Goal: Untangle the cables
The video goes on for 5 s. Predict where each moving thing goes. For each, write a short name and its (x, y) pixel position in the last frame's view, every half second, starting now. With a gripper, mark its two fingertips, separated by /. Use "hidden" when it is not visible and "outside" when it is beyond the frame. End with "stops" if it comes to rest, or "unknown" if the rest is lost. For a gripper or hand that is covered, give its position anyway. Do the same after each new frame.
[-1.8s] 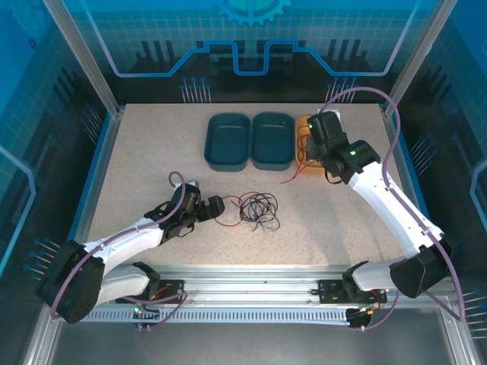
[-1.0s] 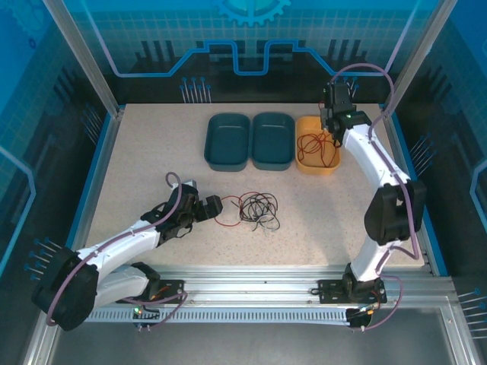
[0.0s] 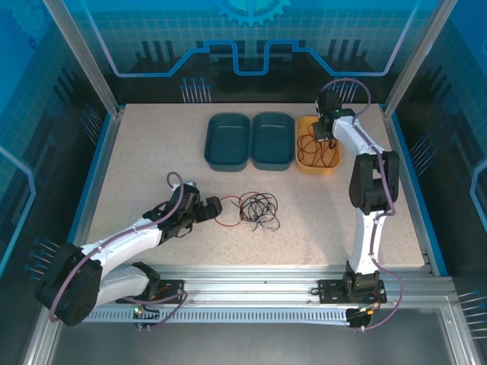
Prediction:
robot's left gripper: (193, 212)/(216, 205) (193, 210)/(216, 203) (192, 210)/(215, 202) (191, 211)/(214, 204) (192, 213)/(215, 206) (182, 208)/(205, 197) (165, 211)/(185, 196) (159, 216)/(178, 199) stops
robot's right gripper: (327, 134)/(327, 134) (323, 136)/(329, 135) (319, 132)/(345, 130) (296, 158)/(325, 155) (284, 186)/(313, 187) (247, 193)/(275, 189) (210, 212)/(237, 202) (208, 222)/(229, 211) (209, 218)/(220, 212) (209, 217)/(209, 216) (206, 214)/(206, 214)

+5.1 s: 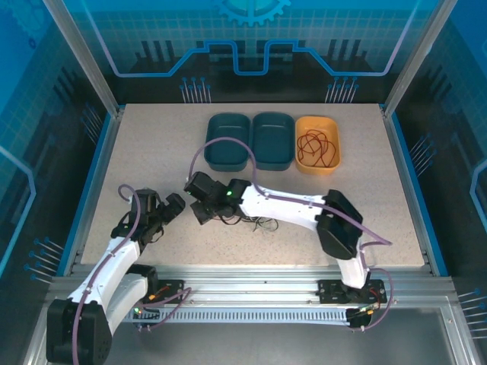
red cable: (232, 206) (227, 193) (231, 178) (238, 158) (257, 139) (290, 118) (325, 105) (327, 111) (321, 136) (319, 141) (317, 147)
robot's left gripper: (159, 219)/(179, 202) (167, 211)/(186, 197) (182, 204)/(200, 194) (194, 200)/(213, 194) (204, 195)/(224, 190) (209, 197)/(228, 194) stops
robot's right gripper: (203, 209)/(203, 209) (202, 185)/(202, 185) (215, 167)/(215, 167) (234, 135)/(234, 135) (253, 118)/(253, 118) (293, 91)/(293, 91) (314, 90)/(314, 90) (316, 97)/(316, 97) (305, 126)/(305, 126) (301, 140)/(301, 140) (302, 147)/(302, 147)

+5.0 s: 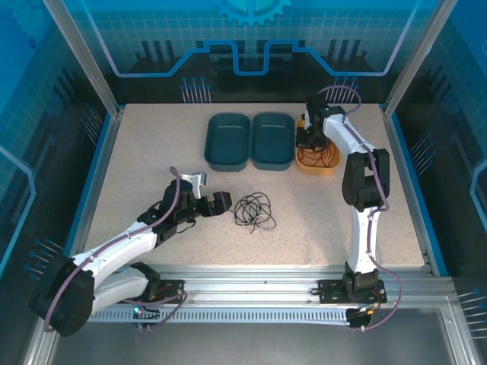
black cable: (259, 214) (259, 214) (259, 214) (259, 214) (259, 214) (259, 215) (256, 217) (253, 217) (262, 213) (288, 207) (320, 202)
black cable: (253, 210) (253, 210) (253, 210) (253, 210) (253, 210) (252, 211) (248, 213) (241, 212) (225, 210) (220, 210) (224, 209)
black cable: (250, 208) (250, 208) (250, 208) (250, 208) (250, 208) (248, 209) (244, 210) (238, 209) (221, 208) (210, 206) (207, 205)
white cable: (257, 215) (257, 215) (257, 215) (257, 215) (257, 215) (256, 216) (252, 217) (248, 216) (241, 213) (241, 208) (247, 204)
robot's left gripper: (210, 200)/(230, 198) (210, 200)/(230, 198) (209, 201)/(230, 199) (220, 200)/(241, 199) (234, 204)/(247, 203) (241, 205)/(243, 205) (237, 205)/(238, 205) (228, 203)/(229, 203) (204, 202)/(205, 202) (185, 202)/(186, 201) (182, 201)/(183, 201)
robot's right gripper: (302, 147)/(302, 147) (300, 141)/(304, 142) (302, 136)/(311, 137) (289, 162)/(307, 162) (280, 188)/(308, 188) (268, 202)/(286, 202) (252, 211)/(263, 210) (258, 214)/(262, 214) (274, 207)/(274, 207) (308, 191)/(308, 191) (334, 180)/(334, 180)

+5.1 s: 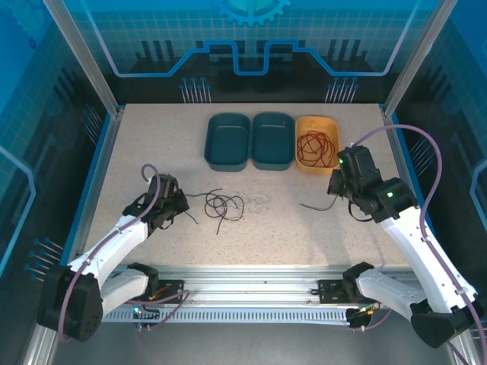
black cable: (326, 201) (309, 173) (292, 146) (283, 139) (281, 145) stops
black cable: (225, 209) (223, 209) (221, 209) (220, 209) (220, 209) (220, 209) (220, 209) (219, 208) (215, 203) stops
black cable: (207, 205) (207, 206) (208, 206) (208, 206) (208, 206) (208, 206) (208, 205) (208, 202) (209, 194) stops
white cable: (248, 203) (246, 204) (243, 204) (242, 205) (242, 205) (242, 205) (242, 205) (241, 205) (238, 206) stops
robot's left gripper: (181, 201)/(181, 201) (179, 201)/(180, 201) (184, 204)/(186, 203) (187, 204)/(188, 203) (188, 204)/(189, 203) (188, 205)/(189, 204) (190, 204)/(191, 203) (191, 196)/(192, 196) (195, 186)/(196, 185) (196, 182)/(197, 182) (197, 182)/(198, 182)
robot's right gripper: (341, 178)/(341, 178) (343, 164)/(343, 164) (308, 123)/(308, 123) (286, 111)/(286, 111) (278, 135)/(278, 135) (274, 151)/(274, 151) (270, 146)/(281, 142) (263, 148)/(279, 142) (239, 181)/(262, 168) (227, 195)/(241, 188) (222, 211)/(233, 207)

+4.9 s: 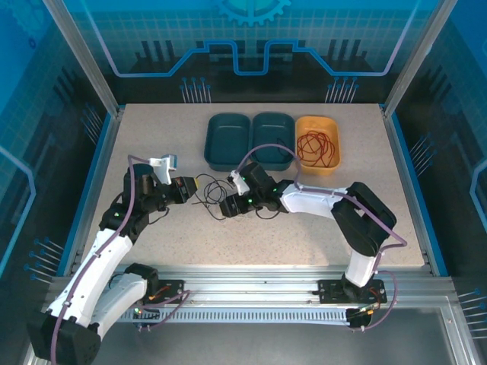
black cable: (215, 201) (215, 201) (216, 201) (226, 203) (241, 206) (257, 209) (280, 203) (304, 188) (328, 152) (335, 138) (295, 130)
black cable: (209, 191) (209, 191) (209, 191) (211, 192) (214, 193) (218, 195) (208, 197) (197, 200) stops
white cable: (235, 206) (235, 206) (235, 206) (239, 206) (245, 207) (251, 207) (253, 208) (253, 208) (249, 202) stops
robot's left gripper: (197, 182)/(198, 182) (195, 181)/(196, 181) (195, 181)/(196, 181) (194, 181)/(195, 181) (185, 182)/(185, 182) (178, 188)/(178, 188) (170, 193)/(170, 193) (156, 198)/(156, 198) (160, 197)/(161, 197) (163, 198)/(163, 197) (168, 196)/(168, 196)
robot's right gripper: (223, 210)/(234, 205) (224, 212)/(231, 209) (224, 209)/(230, 207) (229, 210)/(229, 210) (257, 207)/(257, 207) (283, 210)/(283, 210) (310, 203)/(310, 203) (332, 185)/(332, 185) (337, 158)/(337, 158) (354, 149)/(354, 149) (310, 124)/(310, 124)

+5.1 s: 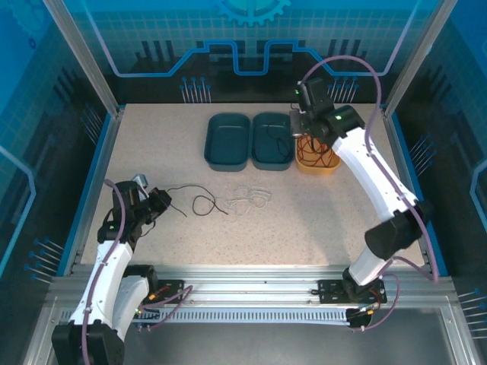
black cable: (285, 129) (275, 142) (272, 145) (270, 147) (270, 147) (270, 147) (270, 147) (270, 147) (270, 147) (270, 147) hidden
black cable: (197, 200) (197, 200) (197, 200) (198, 200) (197, 199) (192, 196) (191, 193) (191, 192) (197, 181) (207, 167) (216, 158)
robot's left gripper: (168, 196)/(168, 196) (169, 196)/(169, 196) (170, 196)/(170, 196) (170, 196)/(171, 196) (171, 194)/(171, 193) (171, 187)/(171, 187) (173, 184)/(173, 184) (174, 184)/(174, 184) (173, 185)/(175, 183) (171, 189)/(181, 180) (193, 197)/(205, 192)
robot's right gripper: (303, 120)/(303, 120) (280, 130)/(280, 130) (273, 142)/(273, 142) (271, 148)/(280, 147) (269, 143)/(282, 140) (231, 179)/(241, 172) (209, 196)/(218, 189) (207, 191)/(210, 188) (213, 180)/(213, 180) (226, 157)/(226, 157) (235, 153)/(235, 153)

